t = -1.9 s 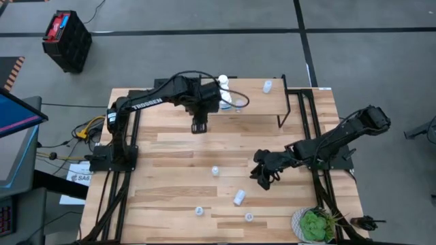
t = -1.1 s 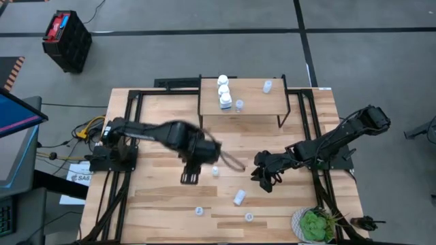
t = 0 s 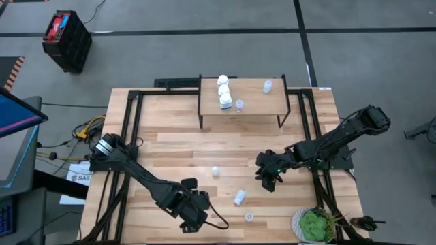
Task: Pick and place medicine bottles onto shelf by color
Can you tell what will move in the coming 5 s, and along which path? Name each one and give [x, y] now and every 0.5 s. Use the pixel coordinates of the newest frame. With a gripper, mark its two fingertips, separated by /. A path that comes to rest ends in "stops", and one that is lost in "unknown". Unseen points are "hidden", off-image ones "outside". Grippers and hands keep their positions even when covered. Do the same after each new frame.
robot's left gripper: [199, 202]/[199, 211] [199, 202]/[201, 214] [200, 202]/[201, 216] [200, 204]/[201, 212] [210, 183]/[209, 188] [231, 135]/[231, 140] [238, 114]/[239, 119] [237, 106]/[238, 111] [238, 105]/[239, 110] [239, 97]/[241, 101] [237, 104]/[238, 108]
robot's right gripper: [255, 178]/[256, 174] [255, 178]/[256, 174] [255, 178]/[256, 174] [256, 178]/[256, 174] [257, 180]/[258, 176] [260, 185]/[260, 180] [262, 189]/[262, 184] [260, 184]/[260, 179] stops

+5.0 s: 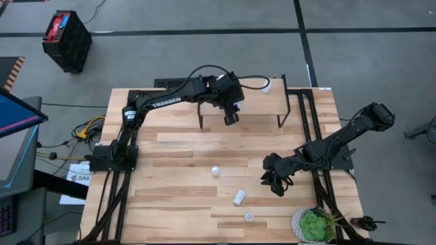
small translucent medicine bottle: [239, 105] [239, 105] [239, 105] [239, 105] [237, 106] [228, 110] hidden hidden [228, 110] stops
robot's left gripper: [237, 104]/[238, 108] [240, 107]/[240, 111] [240, 102]/[241, 108] [238, 101]/[240, 107] [238, 100]/[240, 107] [240, 98]/[242, 107] [228, 119]/[227, 129] [212, 115]/[211, 125] [198, 97]/[199, 107] [175, 105]/[177, 115] [182, 118]/[185, 126]
robot's right gripper: [261, 184]/[261, 179] [261, 184]/[261, 179] [262, 183]/[263, 178] [262, 183]/[263, 178] [262, 183]/[263, 178] [262, 183]/[263, 178] [262, 183]/[263, 178] [250, 165]/[251, 160] [240, 135]/[242, 129] [238, 106]/[241, 101] [239, 85]/[242, 80]

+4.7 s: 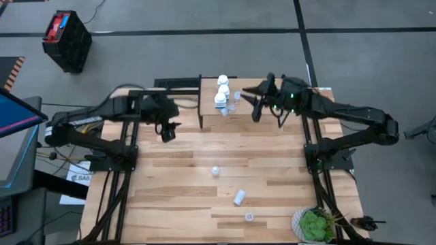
robot's left gripper: [179, 113]/[181, 122] [186, 117]/[190, 125] [185, 120]/[189, 128] [186, 121]/[189, 129] stops
robot's right gripper: [240, 94]/[242, 89] [236, 84]/[238, 79] [231, 91]/[233, 86] [230, 88]/[232, 83] [227, 91]/[229, 86] [231, 90]/[233, 85] [232, 113]/[231, 108] [230, 121]/[227, 111] [228, 123]/[225, 112] [227, 121]/[224, 110] [234, 122]/[232, 111]

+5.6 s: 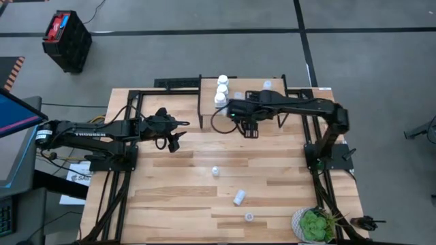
robot's right gripper: [247, 121]/[248, 109] [229, 121]/[229, 109] [228, 118]/[227, 107] [229, 116]/[230, 104] [229, 118]/[227, 106] [230, 116]/[228, 105] [230, 115]/[229, 103] [230, 116]/[229, 104] [227, 115]/[231, 105] [228, 112]/[234, 102] [224, 110]/[229, 99]

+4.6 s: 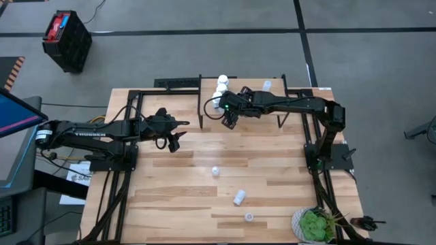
robot's right gripper: [228, 112]/[234, 103] [225, 113]/[227, 102] [226, 115]/[226, 104] [229, 114]/[229, 103] [231, 114]/[231, 103] [231, 111]/[231, 105] [235, 101]/[238, 95] [248, 103]/[252, 99] [241, 101]/[245, 97] [236, 100]/[240, 97] [234, 101]/[239, 97]

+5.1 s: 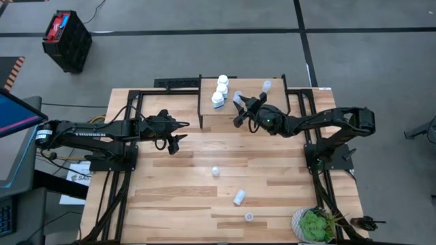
robot's left gripper: [185, 126]/[187, 134] [185, 126]/[187, 134] [185, 126]/[187, 134] [186, 124]/[189, 132] [196, 106]/[200, 114] [211, 99]/[215, 107] [207, 94]/[211, 102] [208, 91]/[212, 99] [211, 89]/[214, 97] [208, 87]/[213, 95] [209, 100]/[211, 108]
robot's right gripper: [234, 101]/[239, 97] [233, 102]/[240, 95] [237, 97]/[245, 90] [244, 97]/[251, 89] [255, 86]/[260, 81] [263, 91]/[267, 86] [264, 93]/[268, 88] stops

